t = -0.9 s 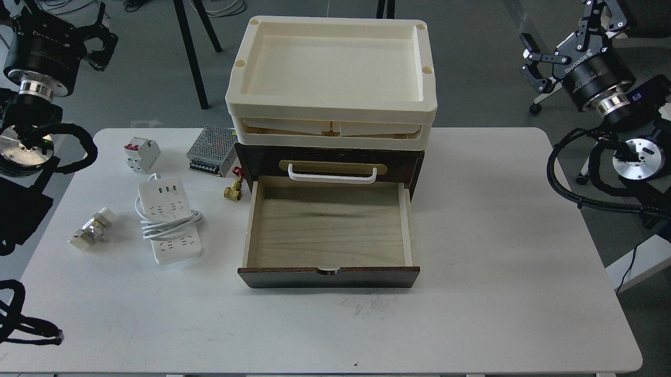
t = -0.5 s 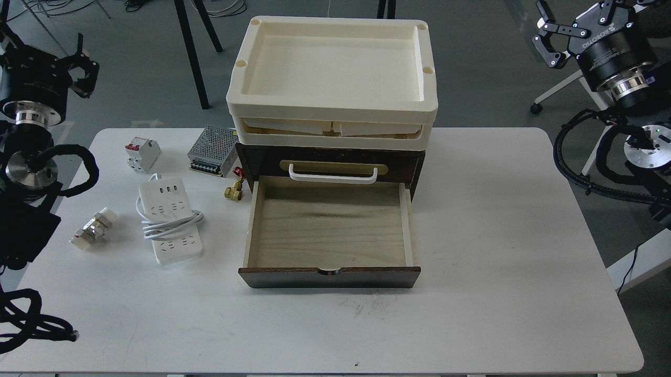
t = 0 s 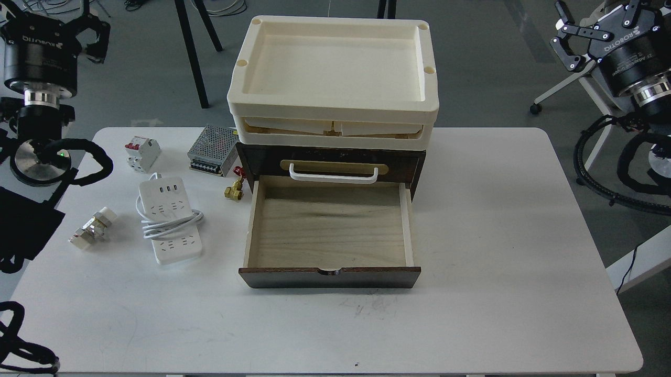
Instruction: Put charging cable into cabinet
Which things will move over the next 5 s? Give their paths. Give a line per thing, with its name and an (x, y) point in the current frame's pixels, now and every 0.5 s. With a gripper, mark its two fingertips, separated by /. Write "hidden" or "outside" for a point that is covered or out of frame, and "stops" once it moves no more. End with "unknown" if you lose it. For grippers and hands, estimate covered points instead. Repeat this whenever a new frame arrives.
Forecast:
white power strip with wrapped cable: (170, 219) (170, 219) (170, 219) (170, 219) (170, 219) (170, 219) (170, 219) (170, 219) (170, 219) (166, 215) (274, 229)
robot's left gripper: outside (191, 34)/(196, 63) (224, 201)/(199, 172) (211, 219)/(188, 191) (203, 229)/(188, 208) (193, 222)/(179, 202) (189, 220)/(176, 202) (186, 224)/(176, 209) (180, 218)/(180, 218) (160, 199)/(160, 199) (268, 194)/(268, 194)
robot's right gripper: outside outside/(574, 21) outside/(583, 32) outside/(604, 41) outside/(602, 46) (669, 7)/(599, 50) (670, 7)/(601, 49) (669, 12)/(600, 54) (669, 14)/(601, 55) outside/(605, 53) outside/(610, 52)

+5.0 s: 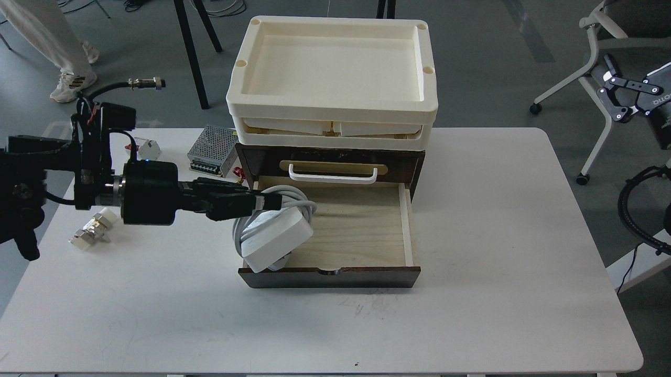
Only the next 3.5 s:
white power strip with wrapped cable: (274, 229) (320, 213) (301, 218) (310, 226) (321, 228) (329, 236) stops
robot's left gripper: (268, 194)/(268, 194) (311, 179)/(311, 179) (296, 192)/(296, 192) (301, 198)/(301, 198) (316, 202)/(315, 203) (321, 199)/(308, 209) (285, 189)/(267, 204) (113, 34)/(145, 75)

